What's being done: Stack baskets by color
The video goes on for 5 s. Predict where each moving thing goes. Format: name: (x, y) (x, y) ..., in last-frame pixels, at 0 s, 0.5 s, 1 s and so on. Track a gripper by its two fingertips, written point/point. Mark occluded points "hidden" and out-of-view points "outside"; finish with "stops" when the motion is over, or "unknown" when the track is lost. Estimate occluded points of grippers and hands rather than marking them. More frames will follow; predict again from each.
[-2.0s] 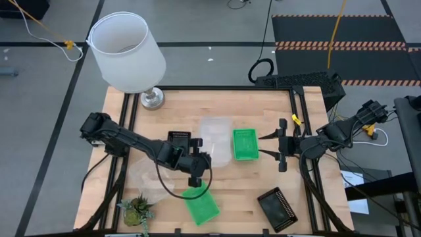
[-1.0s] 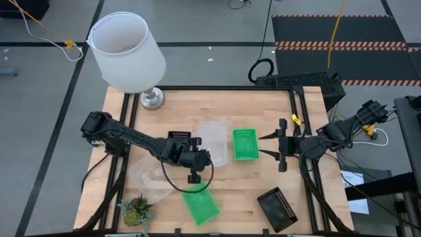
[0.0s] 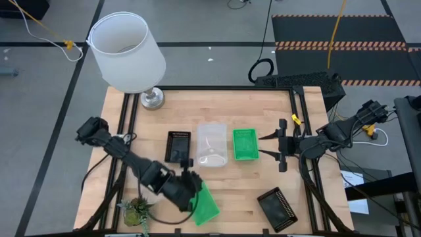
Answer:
black plastic basket: (277, 209) (277, 209) (277, 209) (277, 209) (276, 207) (268, 196) (251, 183) (240, 163) (235, 151) (232, 146) (230, 146)
robot's left gripper: (203, 181)/(202, 187) (195, 192)/(195, 199) (195, 192)/(195, 199) (201, 182)/(201, 188) (204, 179)/(205, 186) (207, 181)/(207, 187) (213, 186)/(213, 193) (219, 177)/(219, 189) (228, 168)/(227, 180) (229, 160)/(229, 172) (226, 160)/(226, 165)
robot's right gripper: (258, 150)/(259, 140) (270, 200)/(267, 190) (284, 231)/(280, 221) (289, 233)/(286, 226) (286, 227)/(286, 226) (273, 214)/(273, 213) (257, 199)/(257, 199) (245, 181)/(245, 181) (238, 167)/(238, 167) (234, 164)/(234, 164) (232, 164)/(232, 163)

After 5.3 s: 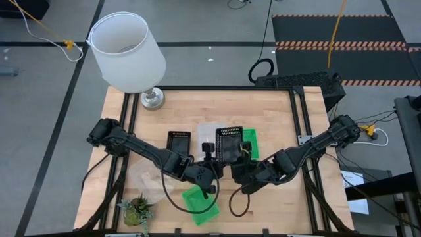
black plastic basket: (230, 145) (221, 151) (202, 155) (188, 150) (181, 147) (178, 144) stops
robot's left gripper: (225, 163)/(225, 164) (215, 168)/(215, 169) (195, 172)/(195, 172) (183, 169)/(183, 170) (175, 162)/(175, 163) (172, 158)/(172, 160) (172, 157)/(172, 158) (172, 155)/(172, 157) (171, 153)/(171, 161) (161, 167)/(163, 176) (164, 186)/(167, 194)
robot's right gripper: (230, 165)/(230, 164) (233, 178)/(232, 168) (251, 192)/(249, 182) stops

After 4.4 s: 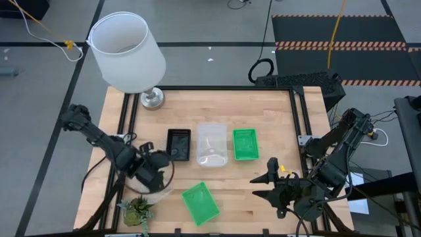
clear plastic container: (151, 179) (151, 179) (151, 179) (151, 178) (150, 178) (149, 176) (149, 174) (148, 174) (144, 173) (142, 171) (139, 163)
robot's left gripper: (162, 162)/(164, 171) (164, 185)/(167, 194) (165, 188)/(168, 197) (168, 193)/(169, 196) (162, 193)/(162, 193) (153, 179)/(153, 179) (152, 172)/(152, 172) (157, 181)/(157, 181) (159, 183)/(159, 184) (157, 180)/(159, 183) (151, 176)/(151, 177)

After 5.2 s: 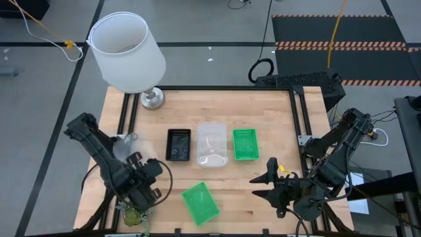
clear plastic container: (137, 159) (151, 143) (172, 138) (194, 135) (208, 136) (211, 137) (209, 140) stops
robot's left gripper: (153, 173)/(154, 174) (164, 165)/(164, 165) (180, 155)/(180, 155) (200, 151)/(200, 151) (212, 156)/(212, 156) (215, 156)/(215, 156) (213, 159)/(213, 160) (214, 157)/(214, 159) (214, 153)/(215, 163) (203, 170)/(204, 178) (196, 164)/(197, 171)
robot's right gripper: (252, 192)/(250, 182) (252, 191)/(250, 182) (253, 191)/(251, 181) (254, 189)/(252, 179) (256, 183)/(256, 173) (257, 183)/(256, 173) (257, 183)/(256, 173) (257, 183)/(256, 173) (257, 183)/(256, 173) (235, 203)/(232, 193) (214, 209)/(211, 200)

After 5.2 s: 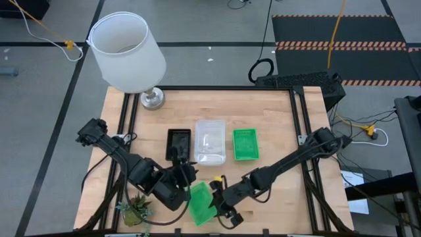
green plastic basket: (201, 203) (201, 203) (203, 201) (207, 198) (216, 188) (230, 172) (241, 150) (245, 138) (245, 138) (245, 140) (245, 142)
robot's right gripper: (214, 215)/(209, 207) (215, 218)/(211, 210) (216, 216)/(212, 210) (215, 213)/(215, 212) (228, 201)/(228, 201) (239, 188)/(239, 188) (247, 167)/(247, 167) (249, 152)/(249, 152) stops

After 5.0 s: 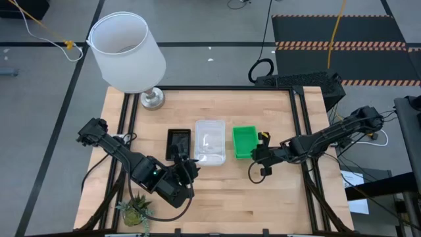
robot's left gripper: (199, 160)/(200, 167) (197, 156)/(198, 163) (191, 147)/(193, 153) (190, 146)/(190, 152) (178, 144)/(178, 150) (171, 144)/(171, 145) (169, 144)/(169, 145) stops
robot's right gripper: (250, 155)/(250, 152) (249, 157)/(248, 151) (255, 151)/(254, 149) (258, 151)/(258, 151) (260, 151)/(260, 151) (263, 152)/(263, 152) (261, 151)/(261, 151) (262, 151)/(262, 151) (263, 150)/(263, 150) (266, 149)/(266, 149) (264, 140)/(264, 140)

